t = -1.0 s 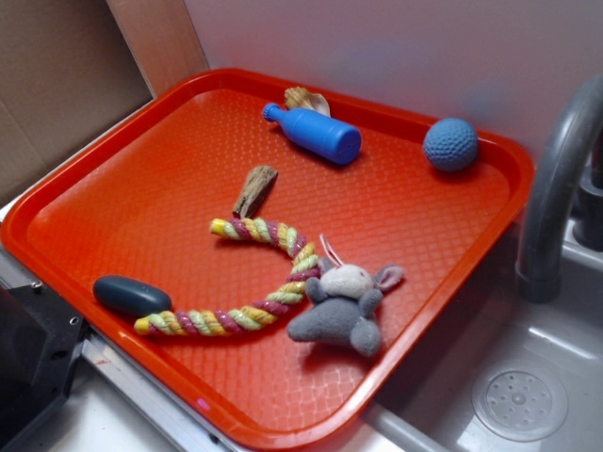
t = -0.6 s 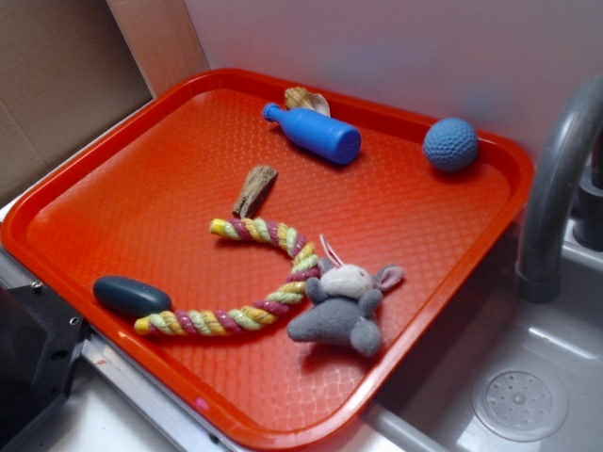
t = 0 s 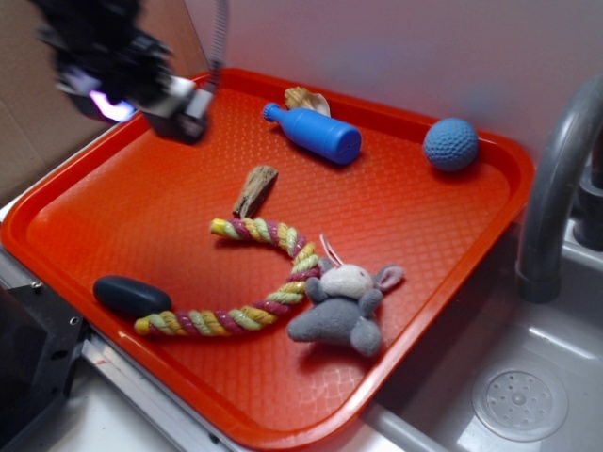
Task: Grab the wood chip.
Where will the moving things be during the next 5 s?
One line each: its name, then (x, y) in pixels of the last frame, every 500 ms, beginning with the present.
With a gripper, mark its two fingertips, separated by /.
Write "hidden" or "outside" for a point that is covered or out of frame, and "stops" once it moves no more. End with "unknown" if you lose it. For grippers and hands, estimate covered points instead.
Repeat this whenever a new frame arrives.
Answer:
brown wood chip: (255, 190) (257, 188) (267, 175) (274, 166) (271, 169) (255, 169) (247, 174) (244, 176) stops
robot's right gripper: (104, 90)/(165, 104) (196, 151)/(254, 158) (226, 177)/(284, 184) (243, 190)/(282, 194) (258, 192)/(274, 194) (238, 178)/(258, 182) (201, 115)/(251, 116) (228, 143)/(285, 150) (238, 161)/(293, 172) (235, 175)/(289, 188) (247, 175)/(290, 184)

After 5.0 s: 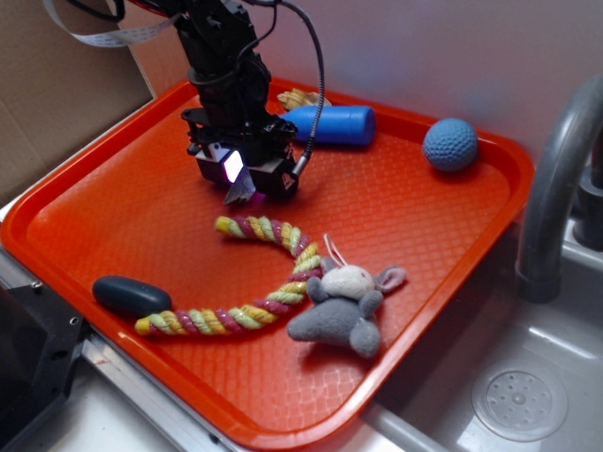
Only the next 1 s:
brown wood chip: (247, 179) (245, 179) (235, 177)

